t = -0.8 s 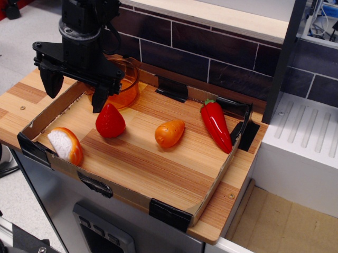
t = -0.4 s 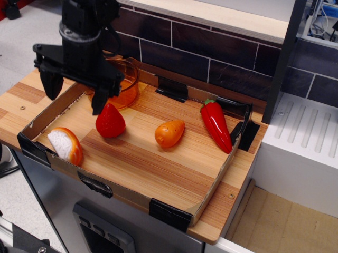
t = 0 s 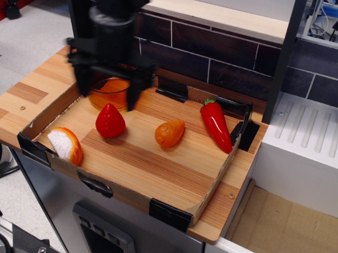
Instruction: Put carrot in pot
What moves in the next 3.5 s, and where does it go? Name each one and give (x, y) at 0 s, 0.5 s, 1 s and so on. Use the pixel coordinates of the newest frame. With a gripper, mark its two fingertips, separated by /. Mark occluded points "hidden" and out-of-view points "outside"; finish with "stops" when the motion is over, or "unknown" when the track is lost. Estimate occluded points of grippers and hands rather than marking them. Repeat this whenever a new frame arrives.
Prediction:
orange toy carrot: (170, 133) (170, 133) (170, 133) (170, 133) (169, 139) (146, 86) (118, 68) (111, 74)
black robot gripper: (84, 96)/(130, 110) (125, 110)/(167, 126) (152, 124)/(189, 142) (152, 130)/(186, 148) (155, 139)/(181, 153) (131, 89)/(160, 99) (103, 72)/(133, 80) (96, 72)/(128, 81)

